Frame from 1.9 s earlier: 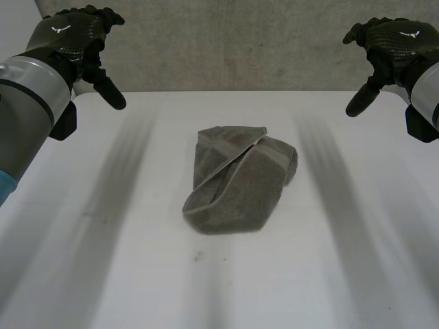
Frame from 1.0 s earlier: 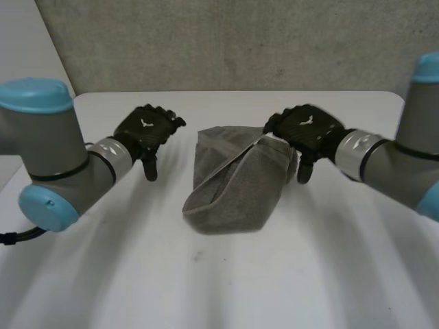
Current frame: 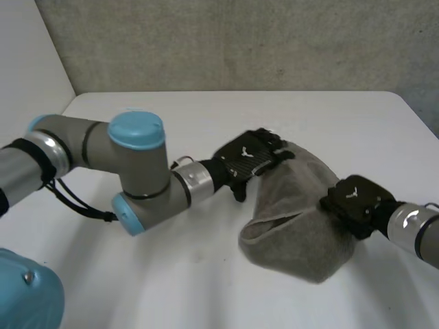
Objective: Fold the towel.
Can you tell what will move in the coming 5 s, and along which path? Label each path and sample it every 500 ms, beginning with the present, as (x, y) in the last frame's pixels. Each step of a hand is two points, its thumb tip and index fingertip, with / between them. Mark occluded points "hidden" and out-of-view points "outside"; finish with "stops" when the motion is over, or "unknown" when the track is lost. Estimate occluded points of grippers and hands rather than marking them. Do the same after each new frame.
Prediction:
gray towel: (300, 215) (300, 218) (298, 219) (258, 210) (243, 221) (241, 224) (242, 223) (252, 199) (255, 71) (261, 204) (262, 209)
left hand: (241, 199)/(293, 156) (264, 220)/(308, 186) (262, 199)/(284, 180) (171, 192)/(183, 176) (135, 249)/(158, 203) (157, 233)/(191, 184) (179, 218)/(205, 190) (178, 197)/(191, 182) (71, 34)/(82, 26) (115, 176)/(123, 165) (130, 196)/(140, 179)
right hand: (337, 220)/(322, 205) (341, 221)/(327, 207) (345, 217)/(331, 202) (352, 218)/(333, 200) (352, 217)/(319, 180) (320, 225)/(284, 186) (307, 219)/(281, 193) (329, 171)/(312, 154) outside (358, 156)/(339, 141) (352, 168)/(334, 153)

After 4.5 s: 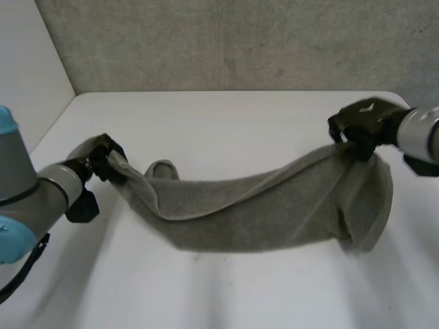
gray towel: (261, 204) (262, 209) (262, 213) (262, 215) (263, 206) (267, 170) (257, 176) (241, 108) (229, 124) (226, 158) (224, 158)
left hand: (115, 176)/(123, 165) (130, 196)/(140, 179) (146, 215)/(157, 193) (157, 227)/(169, 213) (146, 214)/(156, 203) (113, 156)/(123, 142) (91, 142)/(103, 125) (82, 80)/(93, 62) (87, 119)/(97, 103) (87, 165)/(96, 149) (81, 164)/(89, 149)
right hand: (358, 156)/(339, 141) (352, 168)/(334, 153) (346, 181)/(329, 165) (344, 189)/(327, 172) (356, 176)/(339, 158) (403, 116)/(385, 97) (395, 128)/(377, 112) (372, 99)/(357, 79) (341, 161)/(321, 129) (337, 205)/(320, 178) (345, 200)/(330, 180)

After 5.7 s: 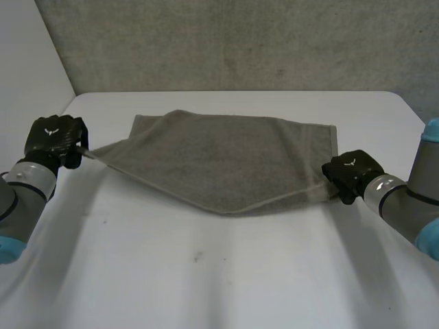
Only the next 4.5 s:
gray towel: (222, 160) (230, 170) (237, 178) (238, 176) (239, 175) (257, 177) (280, 179) (302, 181) (282, 184) (267, 186)
left hand: (75, 163)/(84, 149) (63, 178)/(74, 161) (99, 154)/(107, 138) (101, 167)/(108, 130) (103, 180)/(108, 122) (103, 184)/(109, 122) (103, 186)/(109, 123) stops
right hand: (345, 200)/(330, 180) (388, 193)/(371, 173) (378, 160)/(363, 143) (370, 176)/(354, 152) (362, 193)/(344, 162) (346, 174)/(328, 145) (326, 146)/(311, 122) (307, 118)/(294, 98) (304, 156)/(286, 129) (302, 187)/(281, 154)

